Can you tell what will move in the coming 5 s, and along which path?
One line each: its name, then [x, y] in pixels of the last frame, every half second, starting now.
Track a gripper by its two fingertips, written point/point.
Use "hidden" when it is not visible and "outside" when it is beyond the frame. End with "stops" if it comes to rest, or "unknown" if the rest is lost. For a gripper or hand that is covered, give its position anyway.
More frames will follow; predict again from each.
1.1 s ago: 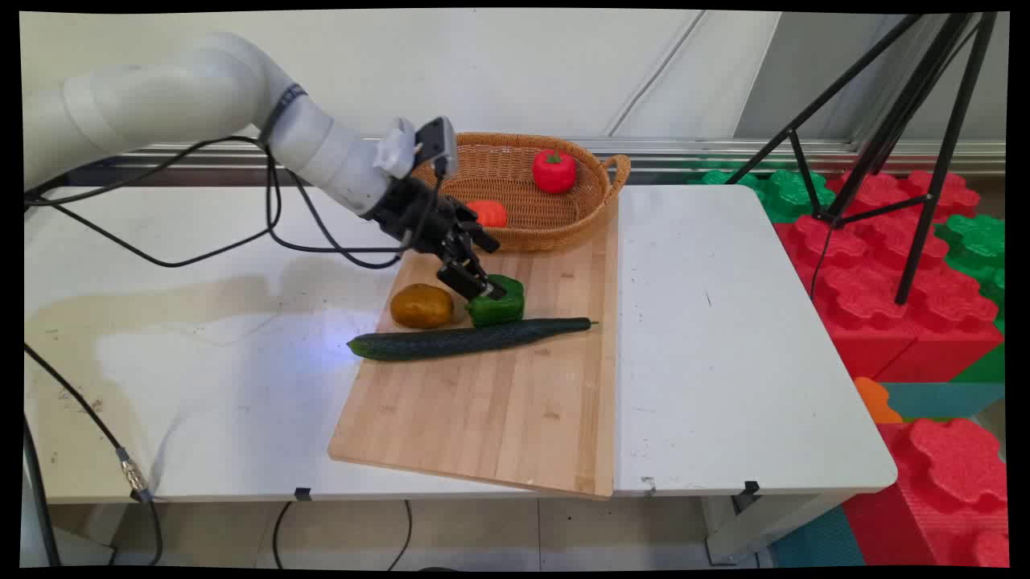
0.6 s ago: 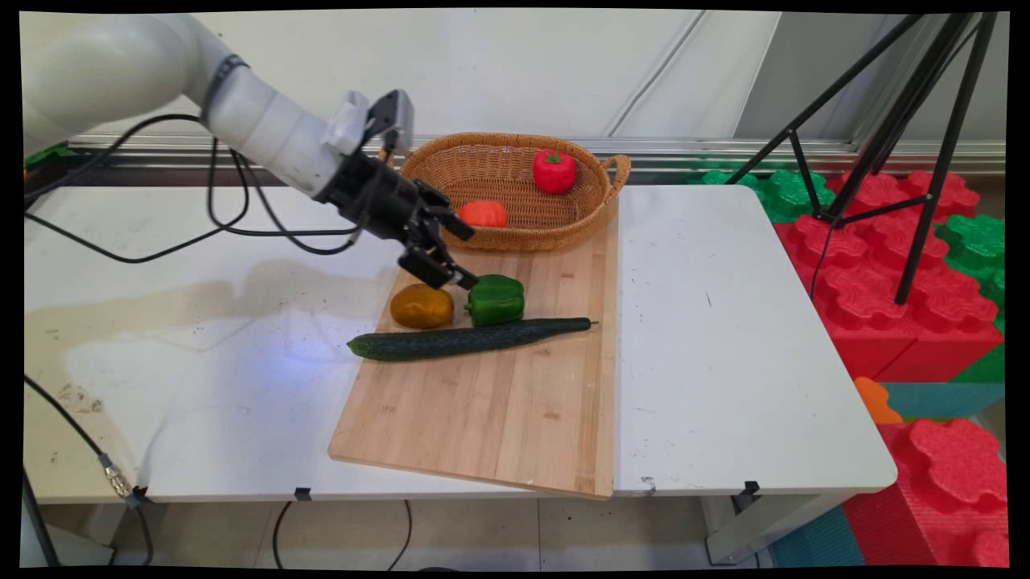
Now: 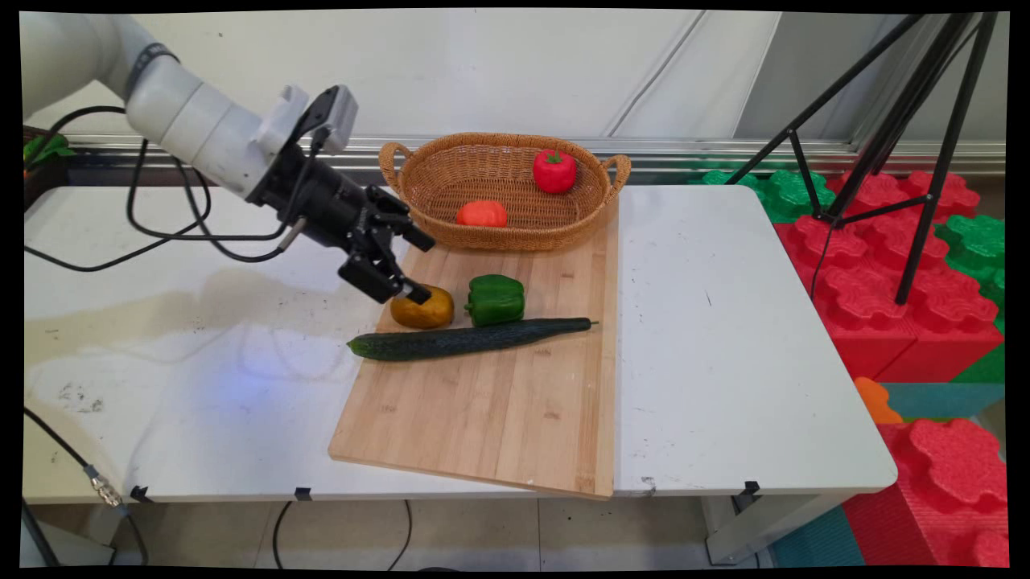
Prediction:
long dark green cucumber: [470, 339] [470, 339] [470, 339] [470, 339] [470, 339] [472, 341] [477, 337] [482, 306] [482, 250] [480, 188] [480, 164]
black robot gripper: [425, 298]/[430, 244] [401, 312]/[409, 257] [381, 333]/[394, 278] [381, 359]/[392, 305] [388, 376]/[394, 323] [400, 374]/[402, 332] [406, 360]/[404, 331] [403, 333]/[401, 304] [397, 285]/[396, 258] [399, 227]/[397, 200] [410, 200]/[407, 172]

